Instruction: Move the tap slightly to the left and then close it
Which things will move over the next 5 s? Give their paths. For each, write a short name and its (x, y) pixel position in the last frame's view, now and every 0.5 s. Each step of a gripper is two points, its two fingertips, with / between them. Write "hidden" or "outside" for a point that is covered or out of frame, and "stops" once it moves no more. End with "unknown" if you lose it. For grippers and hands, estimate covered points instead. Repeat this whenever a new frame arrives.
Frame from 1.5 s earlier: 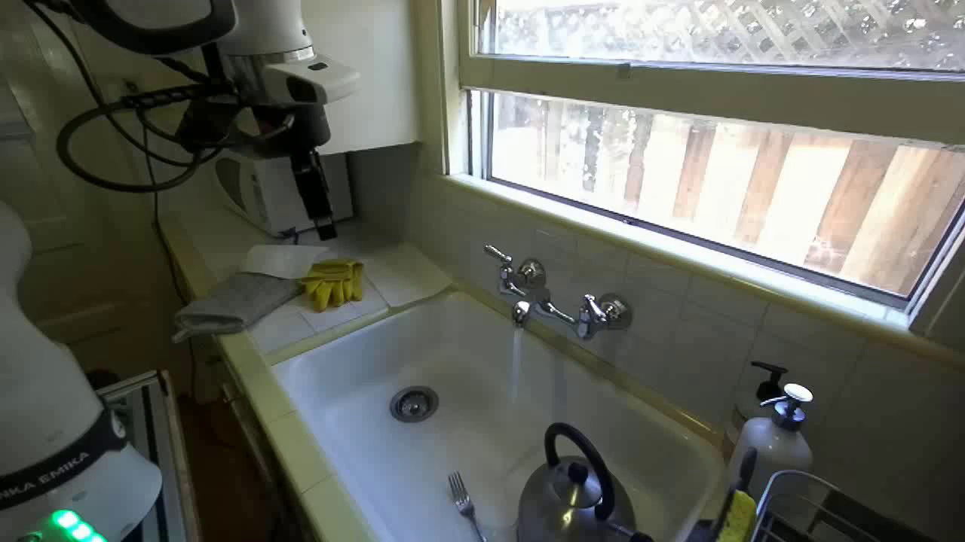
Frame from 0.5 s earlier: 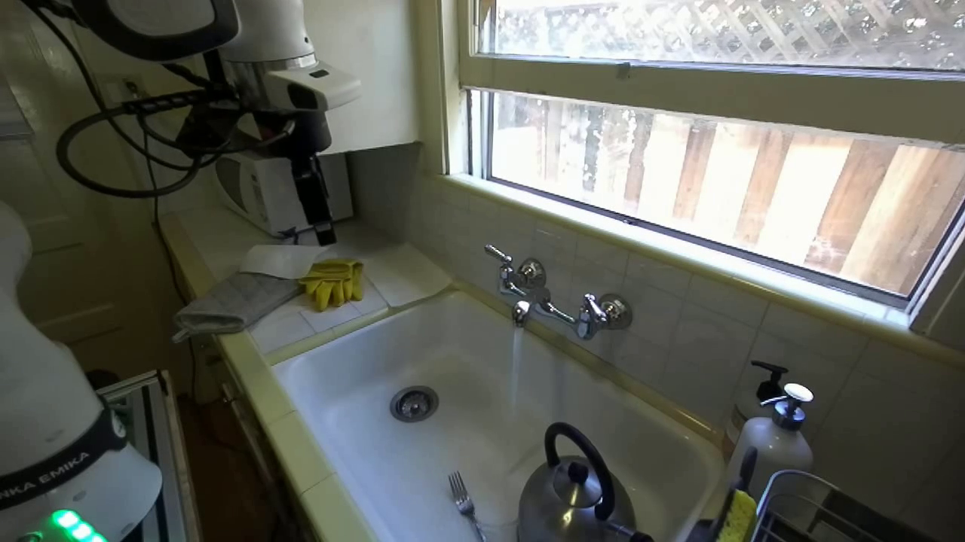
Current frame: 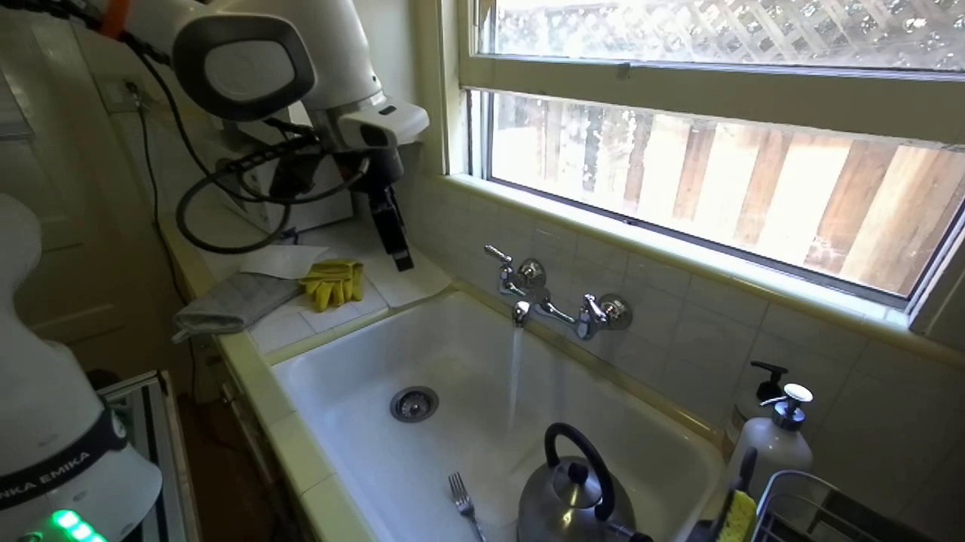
gripper: (406, 268)/(398, 238) (463, 288)/(443, 262) (503, 302)/(477, 277) (504, 299)/(477, 274) (517, 301)/(484, 279) (533, 302)/(492, 283) (540, 305)/(494, 291) (533, 309)/(486, 297) (531, 312)/(483, 300) (528, 313)/(483, 297) (521, 312)/(481, 294)

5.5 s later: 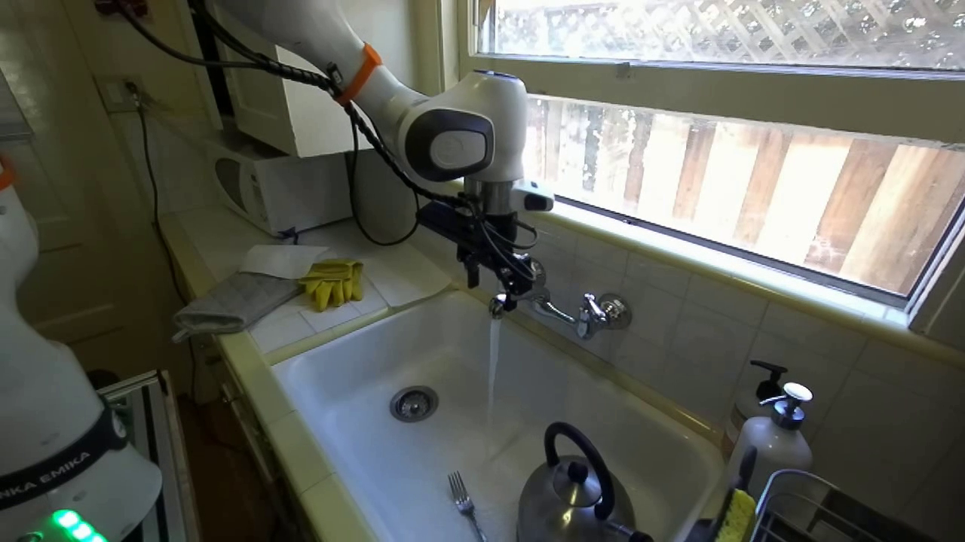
gripper: (509, 309)/(474, 289) (500, 306)/(470, 285) (498, 306)/(469, 285) (489, 302)/(457, 283) (518, 302)/(485, 281) (556, 318)/(527, 292) (576, 344)/(560, 314) (593, 358)/(588, 326) (609, 357)/(594, 327) (630, 354)/(598, 326) (643, 351)/(606, 324)

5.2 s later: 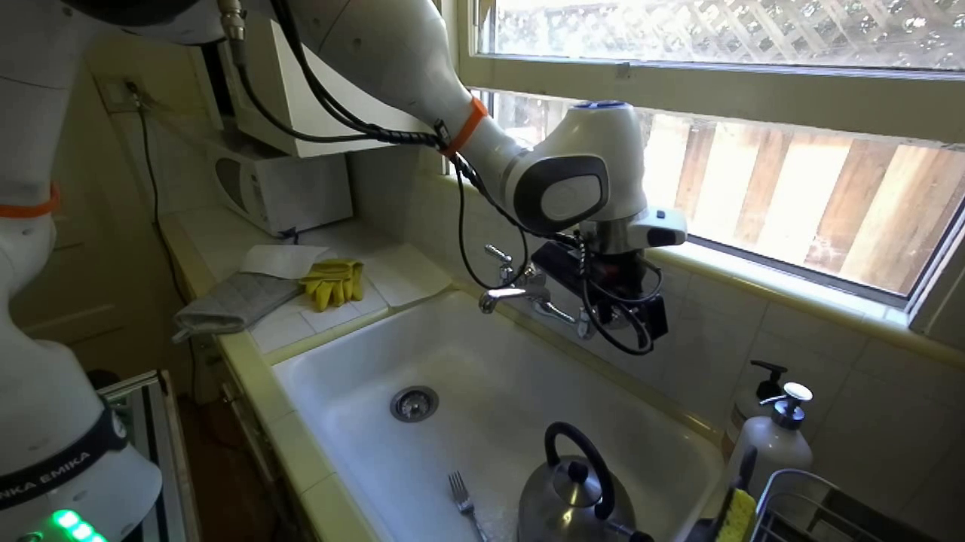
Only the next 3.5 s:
gripper: (644, 351)/(607, 324) (646, 351)/(607, 324) (647, 350)/(607, 324) (641, 331)/(600, 309) (612, 311)/(572, 290) (555, 281)/(521, 259) (509, 255)/(478, 234) (489, 248)/(459, 228)

